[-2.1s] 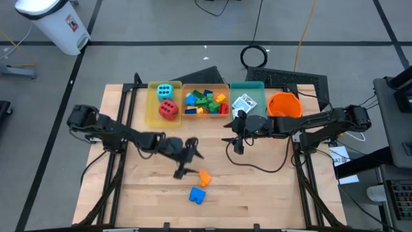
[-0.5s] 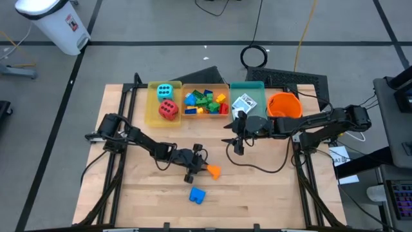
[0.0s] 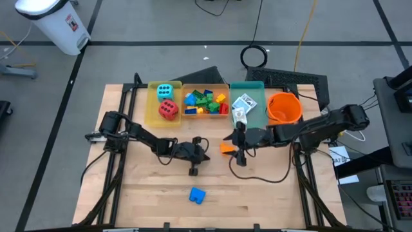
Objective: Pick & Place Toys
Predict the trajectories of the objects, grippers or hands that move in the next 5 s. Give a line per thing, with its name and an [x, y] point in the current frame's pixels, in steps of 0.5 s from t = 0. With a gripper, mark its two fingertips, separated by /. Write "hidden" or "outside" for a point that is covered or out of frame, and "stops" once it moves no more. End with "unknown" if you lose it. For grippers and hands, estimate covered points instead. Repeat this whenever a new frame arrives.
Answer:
orange toy block: [227, 149] [227, 149] [223, 149] [220, 149] [219, 150] [219, 149] [222, 146] [221, 145] [221, 145] [220, 143] [215, 129]
robot's left gripper: [210, 159]/[210, 160] [210, 154]/[210, 160] [211, 153]/[211, 161] [211, 153]/[211, 161] [212, 153]/[212, 161] [213, 152]/[213, 160] [214, 135]/[216, 141] [213, 137]/[216, 145] [222, 138]/[225, 147] [222, 143]/[224, 147] [215, 119]/[216, 123]
robot's right gripper: [223, 150]/[224, 139] [227, 154]/[227, 144] [226, 154]/[226, 145] [220, 154]/[221, 143] [217, 155]/[217, 145] [218, 151]/[217, 147] [221, 146]/[221, 143] [219, 146]/[219, 143] [219, 147]/[219, 143] [219, 146]/[219, 142] [225, 141]/[228, 133]

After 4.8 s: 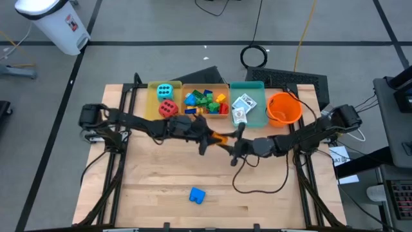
orange toy block: [219, 138] [208, 115] [201, 103] [200, 106] stops
blue toy block: [197, 195] [197, 195] [197, 195] [197, 195] [197, 196] [201, 189] [208, 175] [211, 168] [211, 168] [209, 160] [211, 122]
robot's left gripper: [221, 135]/[222, 139] [206, 102]/[209, 107] [201, 97]/[206, 102] [200, 98]/[208, 109] [200, 170]/[194, 186] [199, 195]/[194, 207] [213, 166]/[212, 174] [209, 133]/[212, 143] [204, 130]/[207, 144] [204, 132]/[207, 145] [201, 125]/[204, 140]
robot's right gripper: [219, 145]/[220, 138] [233, 137]/[235, 128] [233, 136]/[235, 128] [233, 136]/[235, 128] [233, 137]/[235, 129] [232, 141]/[233, 133] [232, 141]/[233, 132] [220, 161]/[221, 146] [209, 177]/[209, 162] [210, 172]/[209, 163] [208, 129]/[211, 120]

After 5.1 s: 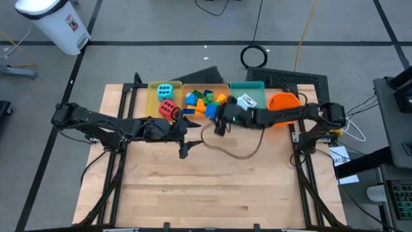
blue toy block: [212, 111] [218, 93] stops
robot's left gripper: [201, 125]/[204, 140] [201, 125]/[204, 140] [176, 115]/[177, 131] [144, 113]/[143, 127] [162, 126]/[162, 139] stops
robot's right gripper: [210, 120]/[213, 111] [214, 103]/[221, 92] [229, 110]/[235, 95] [267, 118]/[271, 104] [256, 126]/[260, 114] [254, 132]/[257, 119] stops

